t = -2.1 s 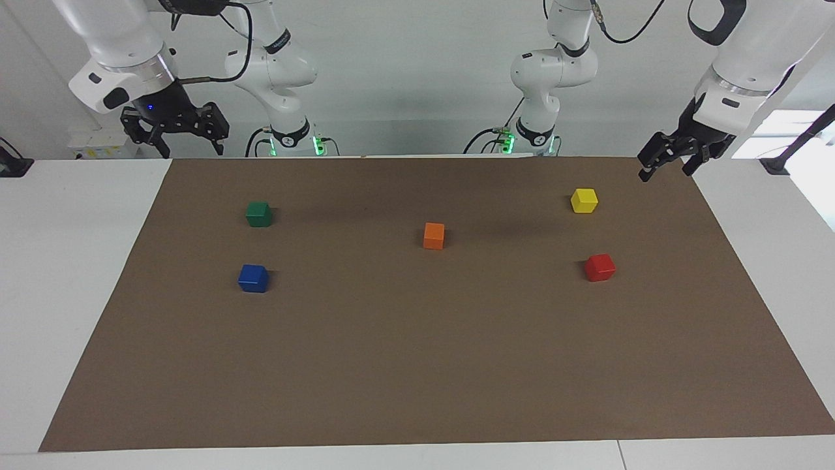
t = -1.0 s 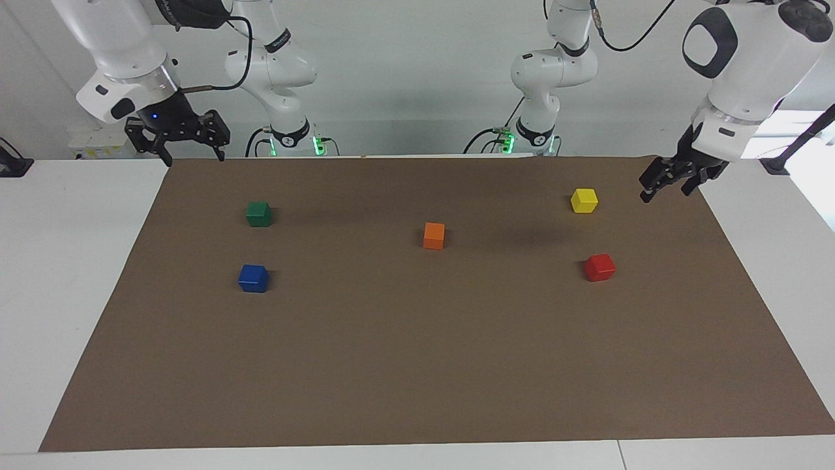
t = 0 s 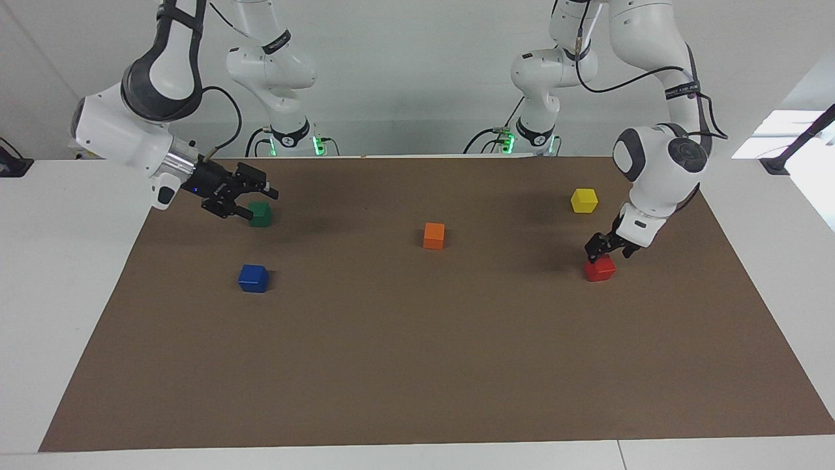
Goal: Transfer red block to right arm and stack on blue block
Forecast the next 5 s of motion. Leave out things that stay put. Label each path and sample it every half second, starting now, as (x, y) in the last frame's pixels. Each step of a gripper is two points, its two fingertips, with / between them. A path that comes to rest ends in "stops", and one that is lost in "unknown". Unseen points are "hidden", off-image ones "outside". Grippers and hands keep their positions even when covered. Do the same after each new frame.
red block: (599, 268) (599, 268) (601, 268) (595, 256) (555, 201) (505, 159) (465, 157) (439, 160) (439, 165) stops
robot's left gripper: (592, 262)/(624, 256) (590, 267)/(621, 261) (588, 270)/(615, 265) (592, 265)/(609, 259) (560, 214)/(570, 202) (495, 160)/(499, 144) (464, 167)/(460, 148) (441, 174)/(433, 154) (444, 179)/(434, 159) (442, 178)/(433, 159) (448, 178)/(440, 152)
robot's right gripper: (253, 215)/(277, 196) (290, 225)/(299, 200) (335, 212)/(331, 183) (379, 199)/(363, 171) (409, 183)/(381, 161) (427, 185)/(395, 170) (441, 177)/(408, 166) (448, 178)/(416, 166) (454, 176)/(423, 164) (454, 174)/(435, 167) (457, 178)/(439, 170)

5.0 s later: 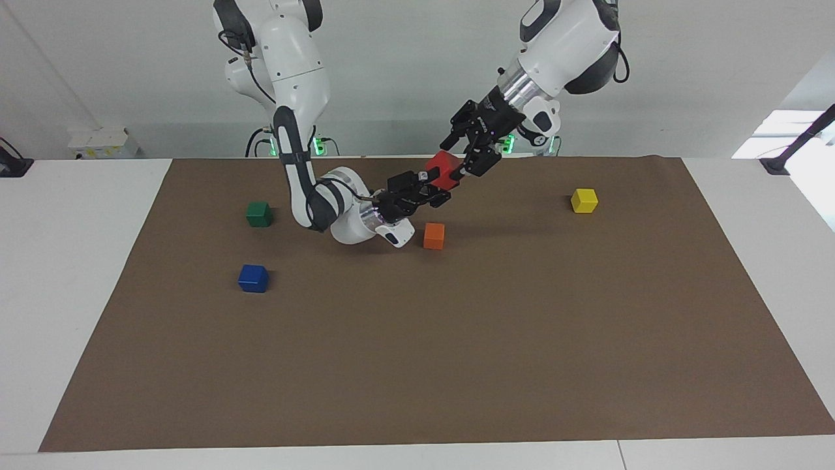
red block: (444, 170) (446, 173) (432, 180) (390, 190) (327, 207) (271, 223) (245, 240) (238, 257) (243, 268) stops
robot's left gripper: (453, 177)/(443, 150) (533, 178)/(532, 151) (611, 189)/(630, 171) (638, 187)/(676, 178) (646, 185)/(686, 177) (641, 177)/(681, 170) (643, 171)/(684, 164) (645, 172)/(686, 164) (645, 170)/(686, 163) (638, 168)/(679, 162) (627, 163)/(668, 157)
robot's right gripper: (457, 178)/(439, 171) (462, 182)/(446, 172) (437, 195)/(434, 179) (389, 208)/(397, 193) (325, 218)/(343, 207) (258, 230)/(281, 226) (235, 249)/(258, 249) (228, 263)/(251, 264) (232, 274)/(255, 274) stops

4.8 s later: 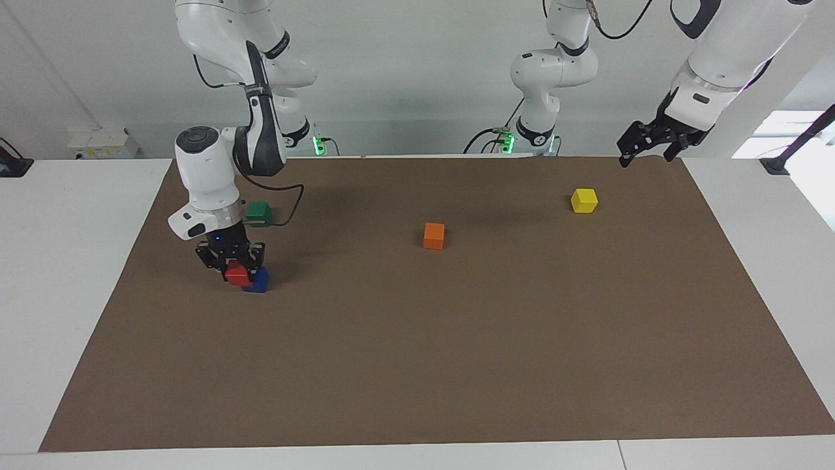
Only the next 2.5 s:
robot's right gripper: (228, 279)/(250, 280) (232, 278)/(254, 279) (222, 272)/(260, 273) (204, 234)/(248, 234) (194, 185)/(241, 182) (174, 158)/(222, 157)

